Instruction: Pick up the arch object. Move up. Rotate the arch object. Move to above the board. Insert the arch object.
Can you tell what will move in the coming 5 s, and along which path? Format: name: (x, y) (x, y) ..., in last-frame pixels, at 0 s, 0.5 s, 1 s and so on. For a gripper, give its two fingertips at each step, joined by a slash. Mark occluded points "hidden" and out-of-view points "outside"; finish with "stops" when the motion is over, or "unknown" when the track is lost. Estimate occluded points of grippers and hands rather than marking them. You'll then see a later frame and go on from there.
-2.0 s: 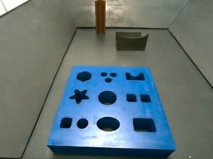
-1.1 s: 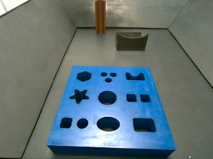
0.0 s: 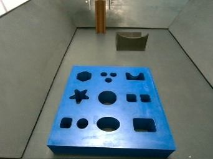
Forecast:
brown arch block: (101, 17) (99, 16) (100, 16) (102, 14) (101, 7) (99, 5) (97, 4) (95, 5) stops
gripper: (109, 9)/(92, 10) (104, 12)/(96, 12) (104, 11)/(96, 11) (106, 8)/(98, 9) outside outside outside outside outside outside outside

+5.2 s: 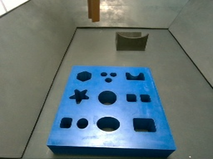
brown arch block: (94, 5) (94, 5) (94, 5) (94, 5) (94, 5) (93, 5) (93, 5) (92, 13) (93, 24) (93, 29) (93, 29)
gripper: outside outside outside outside outside outside outside (88, 2)/(98, 3) (89, 18)/(99, 18) (84, 19)/(105, 19) (82, 2)/(105, 2)

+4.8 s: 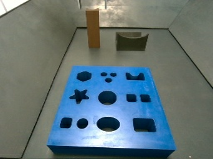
gripper: (82, 8)/(105, 7) (81, 3)/(104, 1) (82, 4)/(103, 1) (85, 5)/(100, 0) (88, 6)/outside (93, 6)/outside (97, 6)/outside (101, 5)/(86, 0) (103, 4)/(83, 1) (104, 3)/(81, 2) (104, 8)/(81, 8)

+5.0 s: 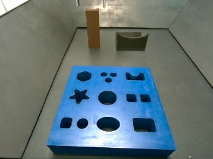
brown arch block: (93, 29) (93, 29) (89, 23) (89, 15) (88, 8) (91, 4) (97, 4) (105, 4) (116, 5) (129, 7) (140, 13)
gripper: (104, 8)/(81, 8) (104, 22)/(83, 21) (96, 17)/(86, 17) outside outside outside outside outside outside outside outside

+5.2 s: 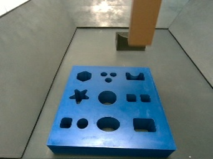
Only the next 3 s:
brown arch block: (144, 16) (151, 27) (146, 43) (144, 45) (142, 49) (141, 58) (140, 65)
gripper: outside (165, 18)/(145, 18) (157, 37)/(139, 36) (155, 39)/(138, 38) (154, 44)/(137, 43) (153, 53)/(137, 52) (149, 62)/(134, 61)

